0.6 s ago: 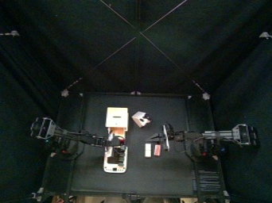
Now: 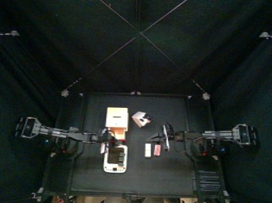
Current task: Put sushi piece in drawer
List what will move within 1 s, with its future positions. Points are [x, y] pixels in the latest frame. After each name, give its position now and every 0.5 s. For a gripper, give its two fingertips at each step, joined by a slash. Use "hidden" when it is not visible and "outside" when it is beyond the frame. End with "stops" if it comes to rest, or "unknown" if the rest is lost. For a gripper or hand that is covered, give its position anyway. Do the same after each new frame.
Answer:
dark green sushi piece: [119, 143] [115, 133] [115, 134]
left gripper: [119, 145]/[120, 141] [116, 135]/[116, 131] [116, 136]/[116, 132]

